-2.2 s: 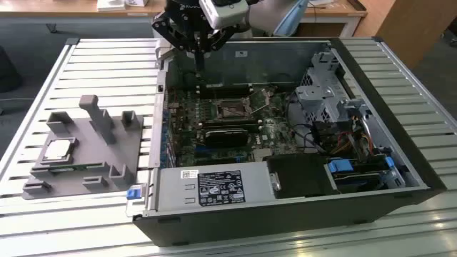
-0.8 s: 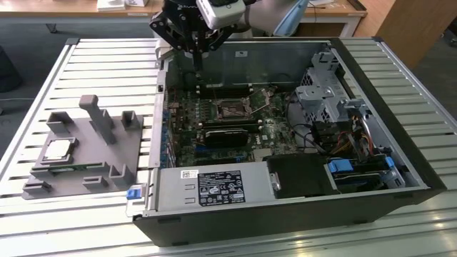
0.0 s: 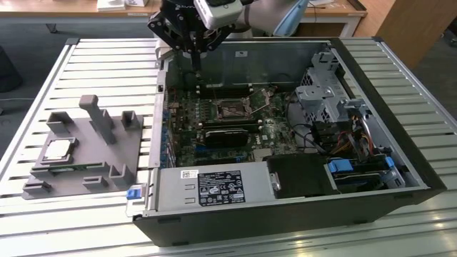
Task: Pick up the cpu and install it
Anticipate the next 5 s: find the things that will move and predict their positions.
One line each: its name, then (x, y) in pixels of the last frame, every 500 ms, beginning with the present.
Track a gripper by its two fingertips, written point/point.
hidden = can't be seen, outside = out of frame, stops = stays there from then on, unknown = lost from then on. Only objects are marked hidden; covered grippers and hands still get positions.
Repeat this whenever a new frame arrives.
gripper: (198, 74)/(197, 74) (197, 75)/(197, 75) (196, 75)/(196, 75) (195, 75)/(195, 75) (194, 75)/(193, 75) (193, 75)/(193, 75) (192, 75)/(191, 75) (190, 75)/(190, 75) stops

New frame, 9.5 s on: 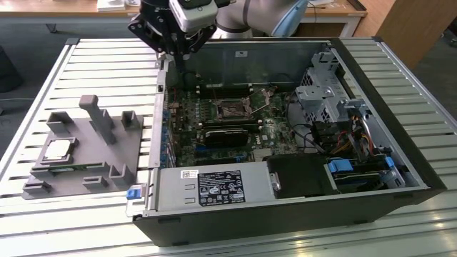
gripper: (182, 76)/(182, 76) (181, 76)/(181, 76) (181, 77)/(181, 77) (180, 77)/(180, 77) (179, 77)/(179, 77) (178, 77)/(178, 77) (177, 77)/(177, 77) (175, 77)/(174, 77) (172, 77)/(172, 77) stops

